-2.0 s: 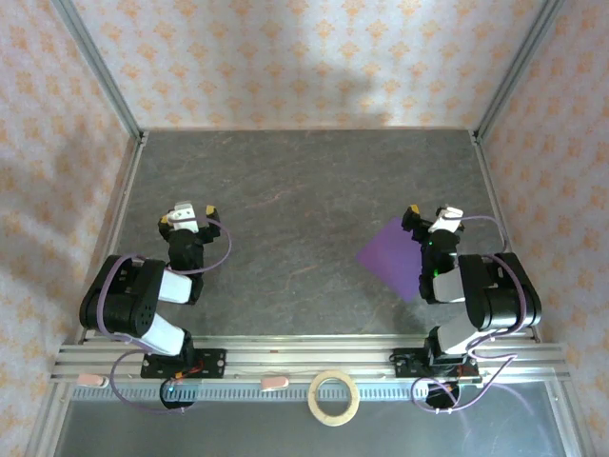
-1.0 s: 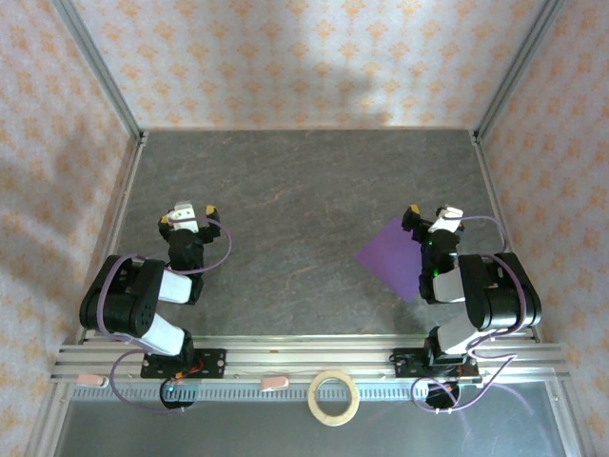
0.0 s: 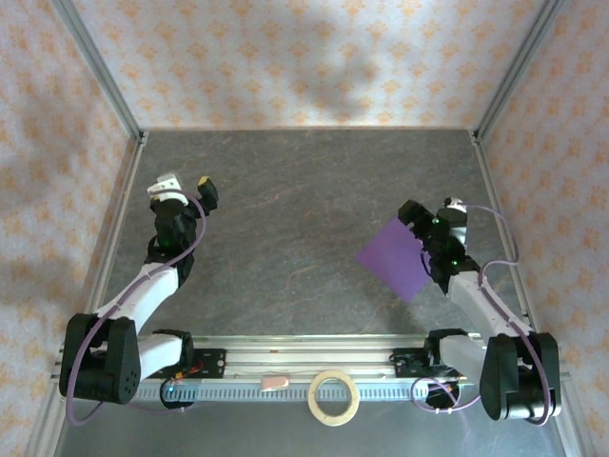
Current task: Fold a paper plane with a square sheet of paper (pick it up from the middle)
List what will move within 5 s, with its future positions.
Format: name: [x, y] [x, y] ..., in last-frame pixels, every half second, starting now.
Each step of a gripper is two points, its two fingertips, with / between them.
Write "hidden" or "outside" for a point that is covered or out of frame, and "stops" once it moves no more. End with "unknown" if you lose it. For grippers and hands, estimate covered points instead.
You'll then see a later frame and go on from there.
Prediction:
purple square paper: [401, 258] [401, 258] [381, 243] [360, 229] [345, 223] [324, 218] stops
robot's left gripper: [169, 191]/[202, 180] [171, 214]/[199, 198] [191, 217]/[219, 205] [199, 221]/[227, 209] [207, 228]/[234, 216] [211, 220]/[236, 208] [213, 218]/[237, 206] [236, 220]/[259, 210] [299, 211]/[325, 212] [299, 207]/[326, 207] [305, 217]/[330, 216]
robot's right gripper: [407, 206]/[429, 222] [392, 232]/[407, 249] [373, 224]/[389, 239] [323, 208]/[344, 215] [330, 214]/[352, 222] [312, 214]/[332, 219] [308, 218]/[330, 217] [344, 209]/[369, 216] [370, 218]/[390, 234] [364, 218]/[381, 237] [369, 213]/[388, 231]

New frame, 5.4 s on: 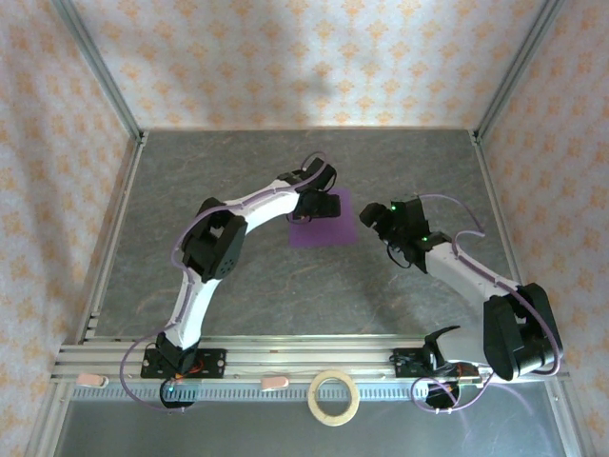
purple square paper: [321, 218] [312, 224] [304, 229] [303, 229] [303, 229] [303, 229] [303, 229] [302, 229] [301, 230] [300, 233] [299, 235]
robot's left gripper: [306, 213]/[332, 211] [301, 215]/[329, 215] [285, 220]/[314, 228] [285, 213]/[315, 213] [285, 219]/[314, 219] [285, 224]/[314, 224] [287, 225]/[314, 225] [288, 225]/[312, 225] [287, 225]/[313, 225] [282, 228]/[313, 228] [282, 230]/[312, 230]
robot's right gripper: [366, 215]/[386, 231] [367, 223]/[387, 240] [367, 224]/[387, 241] [363, 226]/[384, 243] stops

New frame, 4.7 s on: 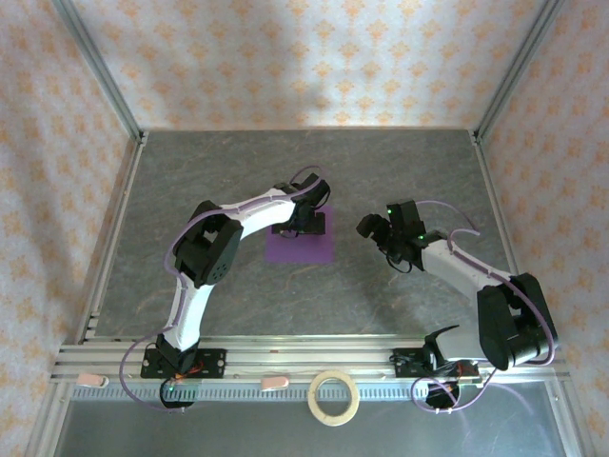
purple square paper: [300, 234] [298, 235] [298, 235] [308, 229] [323, 229] [326, 232] [322, 237] [314, 239] [309, 240] stops
robot's left gripper: [282, 228]/[313, 228] [282, 231]/[311, 231] [285, 230]/[308, 230] [301, 219]/[316, 218] [325, 219]/[336, 214] [316, 231]/[326, 225] [302, 234]/[318, 227] [289, 234]/[308, 231] [284, 234]/[303, 233] stops
robot's right gripper: [363, 229]/[384, 246] [362, 229]/[384, 246] [362, 228]/[384, 245] [365, 219]/[385, 238] [370, 210]/[387, 229] [356, 218]/[370, 232] [345, 223]/[357, 235] [338, 226]/[348, 236] [336, 229]/[345, 237] stops

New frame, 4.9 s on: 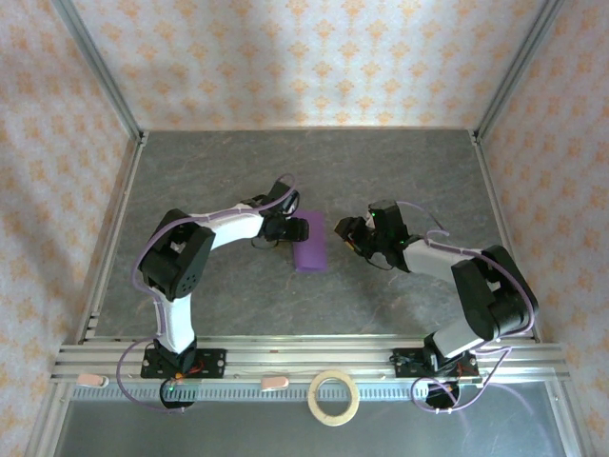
robot's left gripper: [282, 234]/[302, 234] [282, 234]/[303, 235] [281, 234]/[303, 237] [281, 234]/[303, 237] [281, 234]/[303, 237] [281, 234]/[303, 237] [282, 233]/[303, 237] [282, 234]/[304, 237] [287, 230]/[308, 226] [297, 243]/[314, 239] [299, 244]/[311, 243]
robot's right gripper: [335, 230]/[343, 238] [335, 231]/[343, 239] [335, 231]/[343, 239] [335, 231]/[343, 239] [335, 231]/[343, 239] [334, 234]/[340, 240] [321, 235]/[322, 236] [317, 243]/[317, 243] [324, 247]/[324, 247] [324, 247]/[324, 247] [320, 236]/[325, 240]

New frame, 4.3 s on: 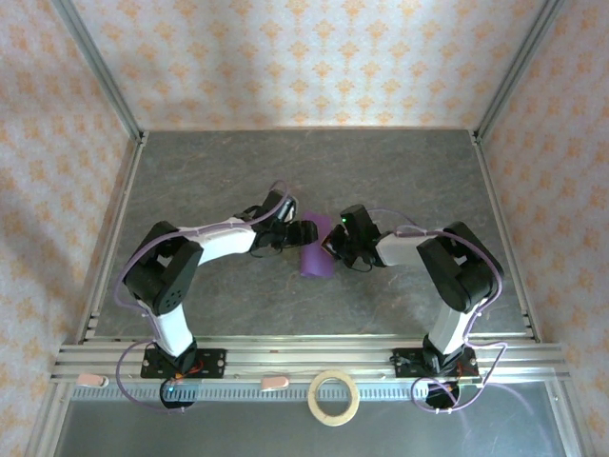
robot's right gripper: [324, 247]/[324, 247] [323, 246]/[324, 247] [333, 229]/[338, 234] [346, 237]/[350, 242] [345, 237]/[350, 242] [344, 237]/[348, 242] [343, 238]/[347, 243] stops

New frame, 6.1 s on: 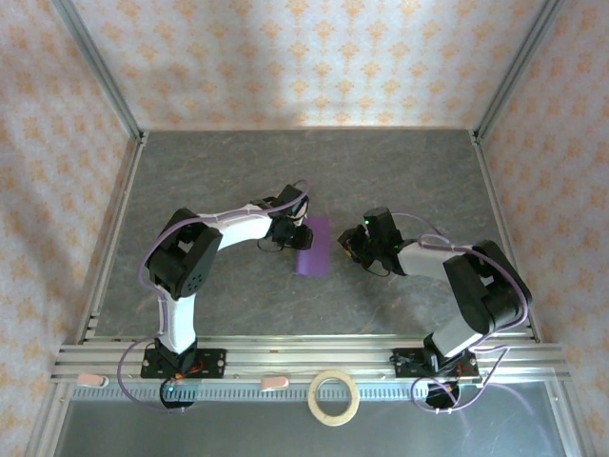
purple square paper: [312, 246] [312, 246] [312, 246] [312, 246] [313, 246] [317, 246] [323, 245] [331, 245] stops
robot's left gripper: [296, 242]/[306, 243] [295, 242]/[307, 244] [295, 242]/[307, 244] [295, 242]/[307, 244] [295, 242]/[307, 244] [296, 242]/[309, 244] [287, 221]/[302, 219] [316, 226]/[316, 225] [330, 235]/[331, 235] [323, 247]/[324, 247] [317, 238]/[318, 238]
robot's right gripper: [340, 241]/[344, 246] [339, 241]/[344, 246] [339, 242]/[343, 247] [335, 242]/[337, 244] [319, 238]/[319, 238] [320, 242]/[320, 242] [330, 241]/[330, 241] [335, 241]/[335, 241] stops

